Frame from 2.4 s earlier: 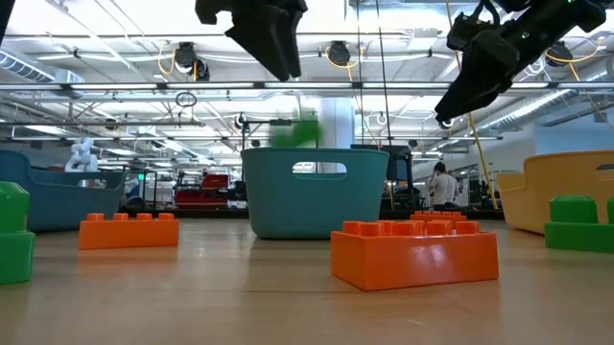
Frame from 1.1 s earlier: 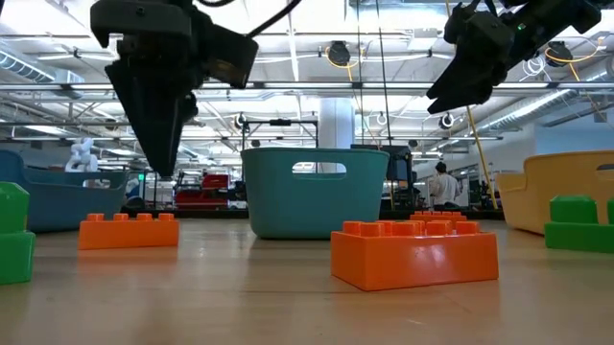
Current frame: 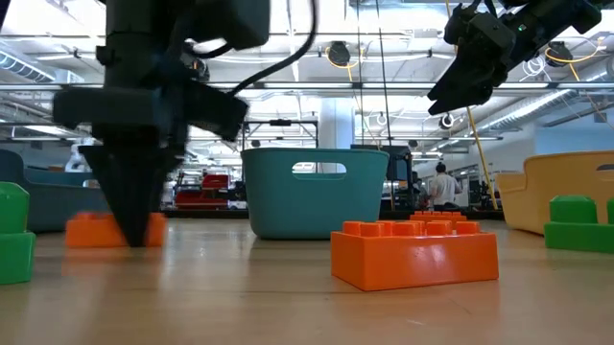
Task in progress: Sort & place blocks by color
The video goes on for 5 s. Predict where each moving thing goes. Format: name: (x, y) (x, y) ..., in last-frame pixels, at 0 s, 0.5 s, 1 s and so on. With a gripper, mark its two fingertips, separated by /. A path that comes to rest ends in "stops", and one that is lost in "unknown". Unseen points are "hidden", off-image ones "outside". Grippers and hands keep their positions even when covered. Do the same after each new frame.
robot's left gripper: (141, 233)/(132, 239) (121, 125)/(119, 128) (89, 133)/(84, 152) (175, 115)/(183, 124) (284, 67)/(290, 59) (286, 50)/(288, 35) (277, 42)/(272, 25) (273, 57)/(267, 42) (273, 62)/(269, 47) (269, 40)/(263, 22) (265, 38)/(256, 16)
robot's right gripper: (430, 95)/(431, 109) (430, 95)/(431, 109) (433, 99)/(434, 112) (428, 100)/(430, 114) (384, 89)/(389, 94) (406, 152)/(421, 156) (415, 181)/(437, 183) (430, 165)/(444, 175) (556, 82)/(569, 114) outside/(603, 133) outside/(587, 169)

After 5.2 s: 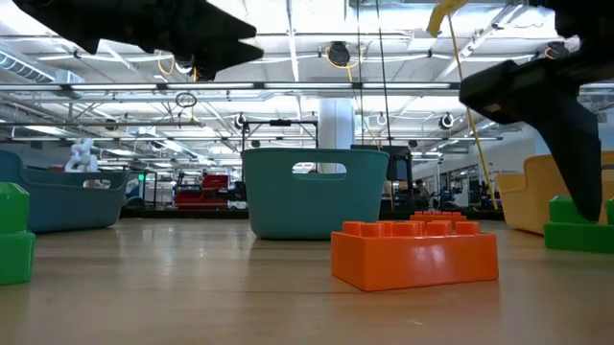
blue block: hidden (606, 254) (549, 181) (539, 132) (576, 124) hidden hidden hidden hidden hidden hidden
robot's left gripper: (263, 52)/(254, 32) (262, 58)/(255, 40) (261, 60)/(254, 42) (261, 60)/(254, 42) (261, 60)/(254, 42) (261, 60)/(254, 42) (261, 60)/(254, 43) (259, 67)/(252, 50) (258, 71)/(253, 55) (254, 69)/(251, 55) (239, 66)/(235, 52)
robot's right gripper: outside/(593, 196) outside/(579, 214) outside/(558, 209) (522, 117)/(517, 115) (611, 137)/outside (608, 160)/outside (470, 152)/(477, 156) (557, 194)/(549, 185) (573, 193)/(562, 182) (479, 158)/(486, 151) (429, 181)/(447, 179)

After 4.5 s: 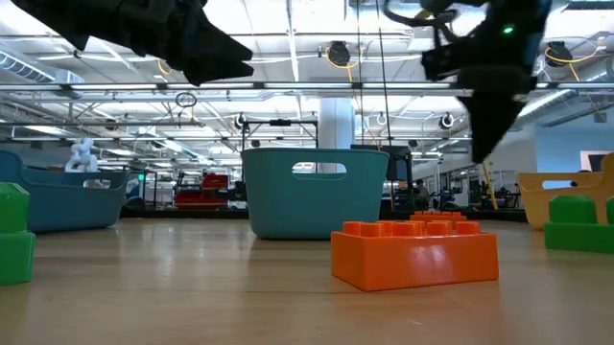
orange block: (437, 221) (437, 221) (437, 221) (437, 221) (431, 216) (393, 149) (355, 81) (324, 27) (324, 25) (320, 25) (281, 44)
robot's left gripper: (254, 69)/(251, 55) (239, 66)/(235, 52) (240, 68)/(237, 55) (241, 63)/(242, 49) (245, 48)/(247, 30) (255, 3)/outside (289, 27)/outside (314, 29)/(317, 1) (315, 26)/(316, 7) (315, 16)/(316, 5) (279, 24)/(278, 13)
robot's right gripper: (479, 158)/(486, 151) (429, 181)/(447, 179) (434, 200)/(453, 197) (436, 221)/(453, 219) (437, 215)/(442, 212) (357, 35)/(359, 41) (333, 29)/(334, 38) (330, 31)/(331, 40) (331, 27)/(331, 38) (331, 25)/(330, 36) (331, 39)/(335, 60)

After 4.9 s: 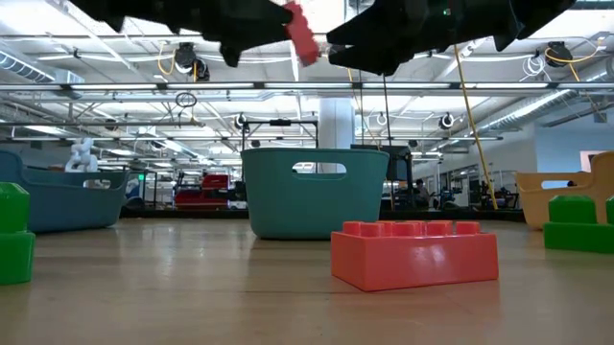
orange block: (301, 34) (201, 87) (100, 141) (73, 188) hidden hidden hidden hidden hidden hidden hidden
robot's left gripper: (292, 29)/(291, 17) (176, 73)/(176, 63) (70, 144)/(77, 142) (66, 154)/(82, 153) (114, 108)/(109, 79) (115, 185)/(117, 183) (100, 205)/(104, 210) (110, 191)/(114, 192) (142, 152)/(143, 149) (120, 182)/(121, 186) (133, 147)/(133, 149)
robot's right gripper: (332, 36)/(333, 57) (335, 46)/(341, 64) (351, 65)/(361, 75) stops

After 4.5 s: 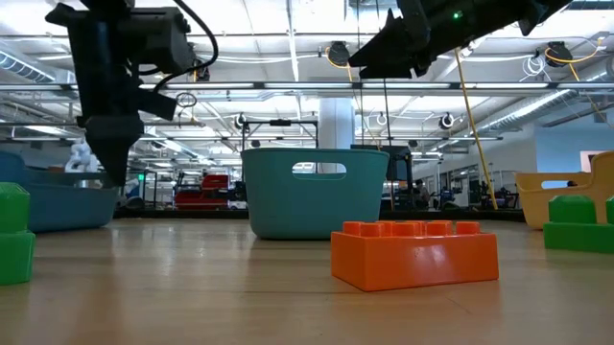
robot's left gripper: (120, 182)/(121, 186) (133, 147)/(133, 149) (87, 91)/(67, 83) outside outside outside outside outside outside (62, 153)/(56, 148) outside
robot's right gripper: (353, 61)/(363, 73) (353, 62)/(363, 73) (356, 69)/(366, 80) (355, 66)/(365, 78) (354, 63)/(364, 76) (353, 62)/(364, 75) (353, 60)/(364, 75) (354, 48)/(363, 69) (358, 35)/(367, 59) (358, 35)/(366, 59) outside

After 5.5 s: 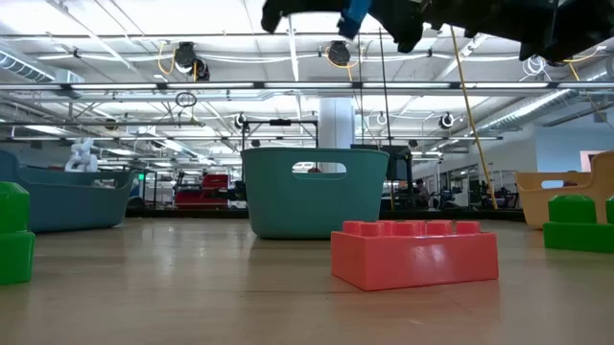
blue block: (355, 13) (362, 13) (355, 30) (384, 55) (437, 105) (478, 147) (496, 154) (532, 145) hidden (571, 179) hidden
robot's left gripper: (352, 2)/outside (359, 1)/outside (347, 27)/(358, 6) (273, 77)/(277, 71) (265, 48)/(268, 42) (267, 46)/(270, 40) (268, 45)/(272, 39) (270, 57)/(275, 54) (264, 92)/(269, 91) (264, 92)/(269, 92) (258, 93)/(262, 93)
robot's right gripper: outside outside/(351, 10) outside/(352, 13) (378, 25)/(377, 33) (426, 88)/(428, 92) (461, 124)/(462, 130) (466, 122)/(467, 128) (494, 130)/(498, 135) (572, 149)/(577, 153) (568, 163)/(578, 164) (558, 152)/(571, 160)

